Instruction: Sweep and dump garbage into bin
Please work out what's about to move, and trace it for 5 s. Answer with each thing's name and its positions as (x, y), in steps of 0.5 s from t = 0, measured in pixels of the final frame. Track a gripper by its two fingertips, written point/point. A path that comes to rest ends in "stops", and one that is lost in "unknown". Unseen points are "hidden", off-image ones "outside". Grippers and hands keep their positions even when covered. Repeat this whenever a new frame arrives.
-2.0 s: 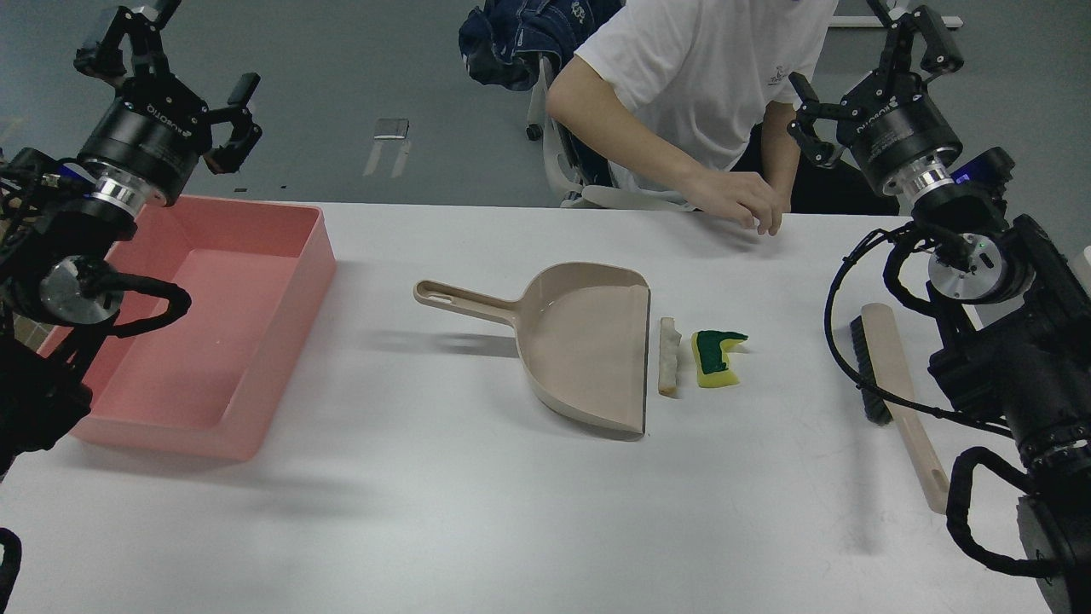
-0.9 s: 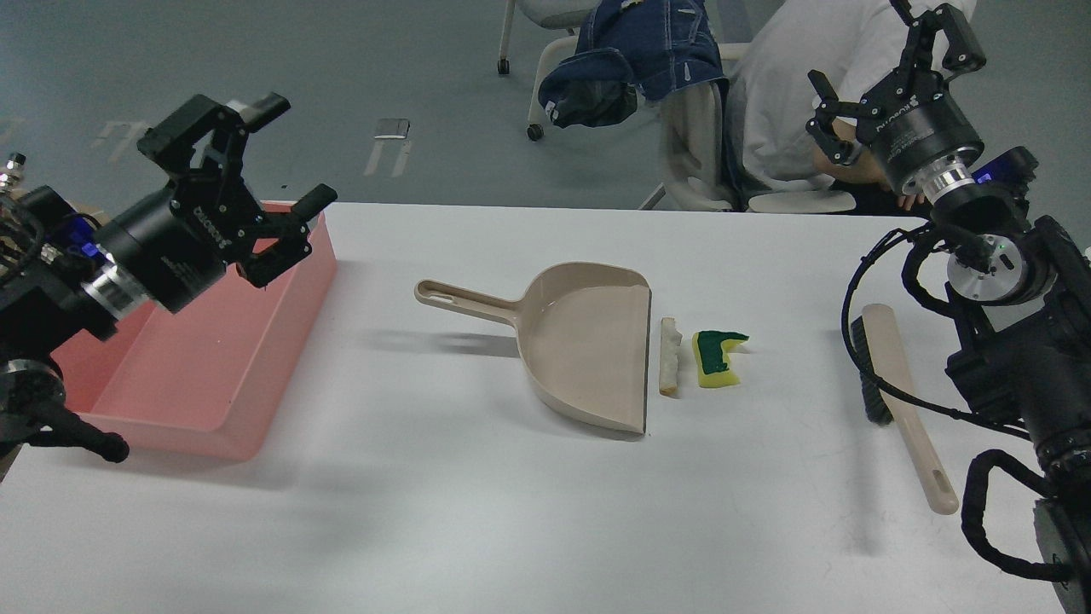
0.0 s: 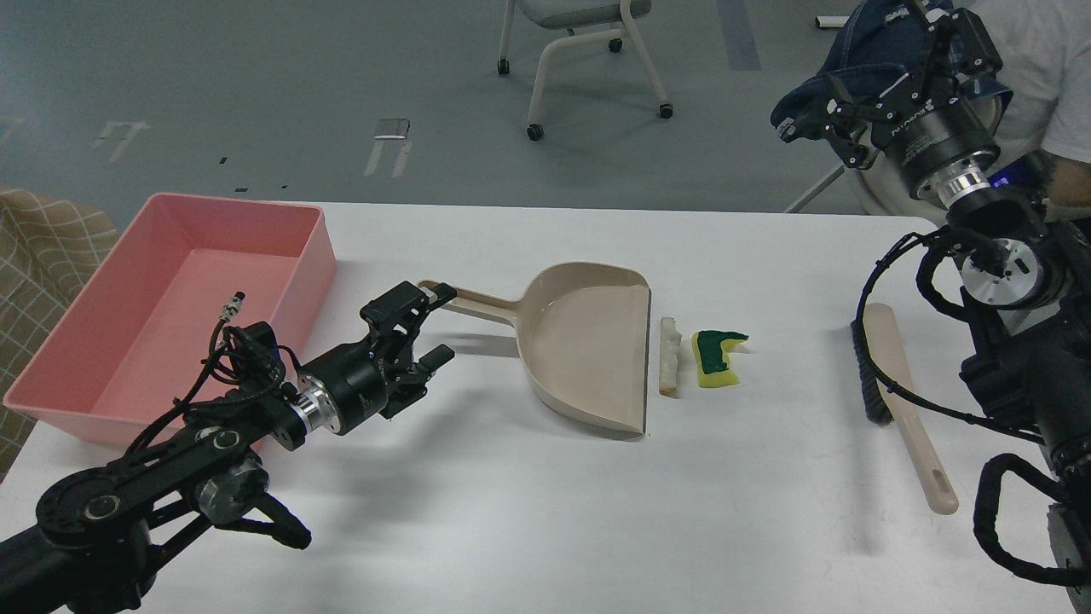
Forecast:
beige dustpan: (573, 341) (573, 341) (573, 341) (575, 339) (588, 329) (602, 316) (592, 319) (583, 322) (568, 346) stops
robot's left gripper: (449, 292)/(449, 349) (450, 270)/(450, 325) (462, 263)/(463, 315) (481, 272)/(481, 301) (485, 276)/(486, 287) (493, 275)/(493, 281) (481, 273)/(481, 279) (475, 277)/(475, 283) (466, 299)/(465, 304) stops
robot's right gripper: (913, 1)/(835, 72) (912, 9)/(835, 78) (916, 9)/(838, 78) (921, 10)/(843, 79) (928, 9)/(849, 79) outside/(916, 57) (1013, 118)/(1012, 185) (907, 326)/(967, 345) (894, 405)/(960, 420) (883, 435)/(929, 447) (906, 447)/(906, 447)

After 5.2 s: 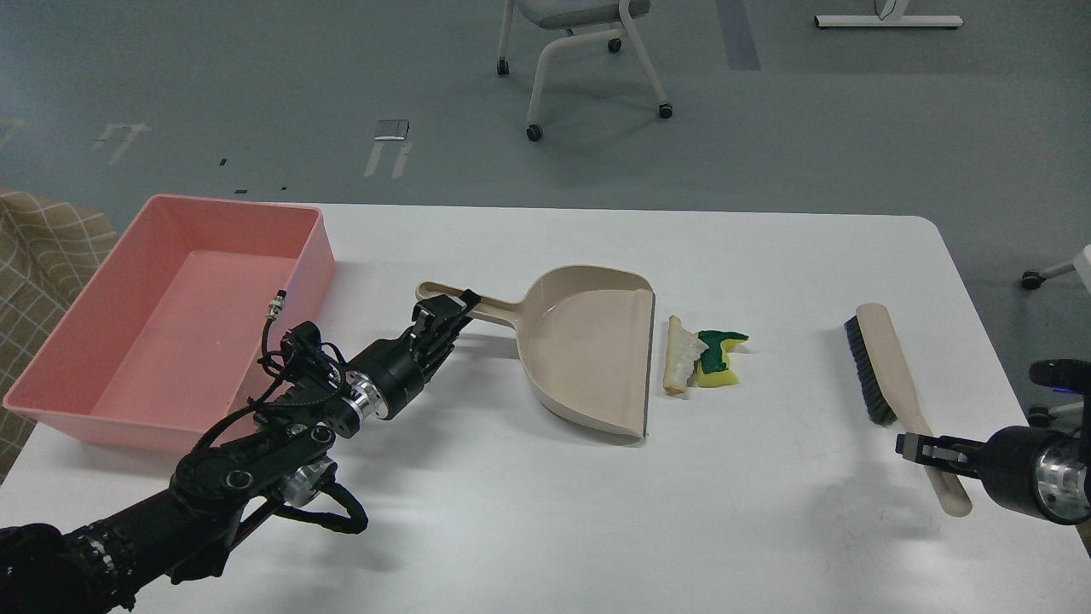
beige dustpan: (575, 345) (574, 343) (575, 343) (582, 349) (575, 345) (570, 331) (556, 299) (549, 268) (554, 247) (509, 216) (404, 201)
beige hand brush with black bristles: (900, 397) (829, 385) (732, 374) (643, 363) (721, 317) (835, 336) (894, 387) (909, 408) (901, 407) stops
yellow and green sponge piece: (718, 358) (705, 356) (669, 356) (579, 362) (576, 347) (575, 333) (562, 302) (557, 272) (562, 253) (520, 229) (424, 219)
triangular bread slice: (684, 356) (674, 356) (645, 361) (570, 388) (563, 377) (557, 359) (545, 330) (541, 302) (546, 285) (503, 260) (401, 248)
robot's left gripper: (472, 300)/(471, 306) (471, 302)/(470, 307) (470, 296)/(469, 302) (482, 307)/(480, 313) (479, 299)/(477, 305) (464, 287)/(463, 294) (453, 254)/(452, 262) (434, 230)/(434, 239) (450, 226)/(451, 235) (396, 170)/(398, 181) (256, 163)/(259, 175)
robot's right gripper: (904, 448)/(904, 448) (854, 442)/(854, 442) (729, 414)/(729, 414) (622, 418)/(622, 418) (722, 369)/(722, 369) (849, 386)/(849, 386) (918, 444)/(918, 444) (908, 459)/(934, 464) (897, 433)/(967, 449) (923, 281)/(975, 320) (914, 137)/(895, 206)

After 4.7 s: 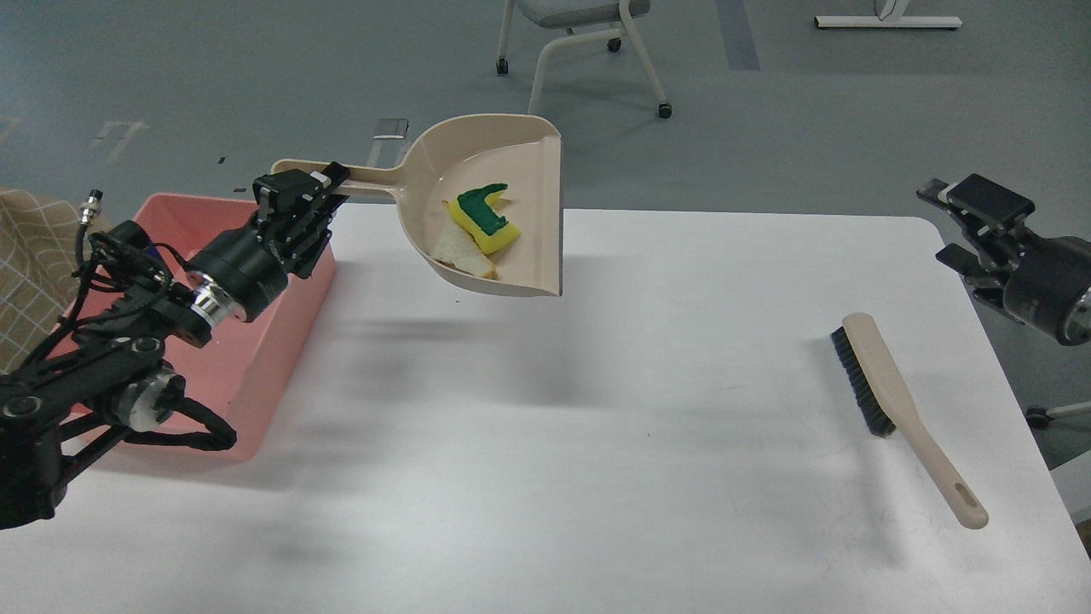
beige dustpan: (467, 201) (345, 201) (280, 205) (161, 208) (127, 235) (108, 208) (184, 156) (355, 189) (466, 317) (512, 321) (555, 319)
yellow and green sponge piece: (482, 218) (368, 220) (305, 227) (217, 237) (205, 283) (240, 337) (247, 343) (251, 342) (252, 343) hidden hidden
triangular bread slice: (462, 249) (345, 247) (282, 249) (168, 251) (144, 290) (166, 291) (205, 350) (214, 367) (215, 367) hidden hidden
robot's left gripper: (333, 169)/(336, 181) (202, 170)/(205, 182) (127, 176)/(131, 189) outside outside outside (15, 64)/(8, 73) (225, 74)/(229, 97) (414, 172)/(418, 192) (439, 197)/(441, 215) (457, 250)/(452, 267)
robot's right gripper: (923, 186)/(936, 247) (886, 68)/(844, 140) (875, 94)/(831, 162) (877, 108)/(832, 175) (888, 105)/(837, 172) (915, 116)/(857, 180) (931, 105)/(871, 171) (950, 95)/(887, 163) (949, 44)/(883, 117) (951, 37)/(883, 110) (951, 52)/(885, 124)

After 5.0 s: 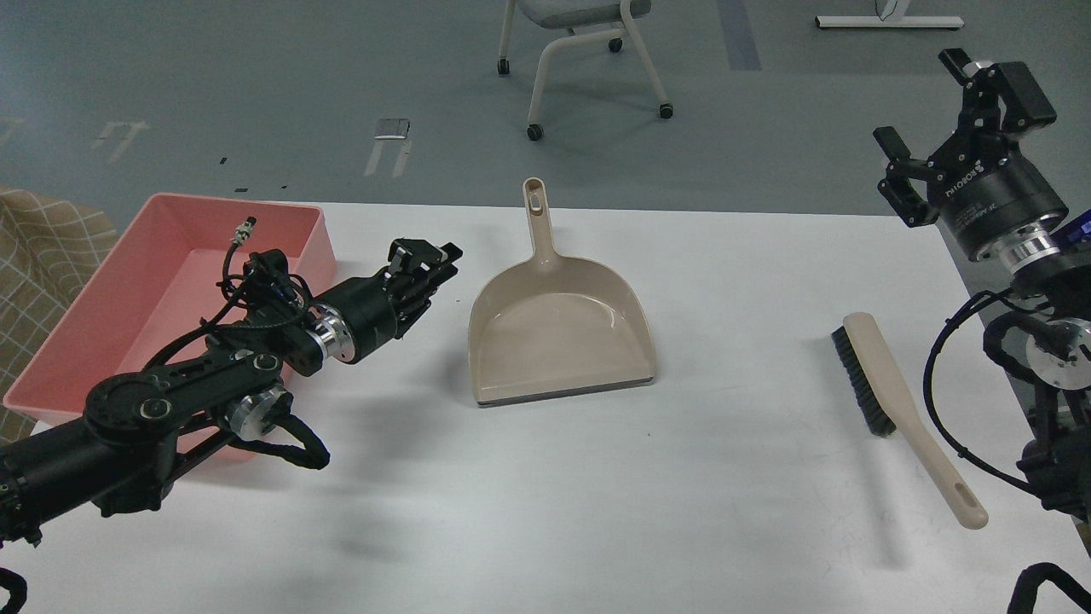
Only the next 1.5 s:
robot's left gripper: (457, 250)/(454, 267) (400, 137)/(407, 190) (230, 31)/(287, 99) unknown

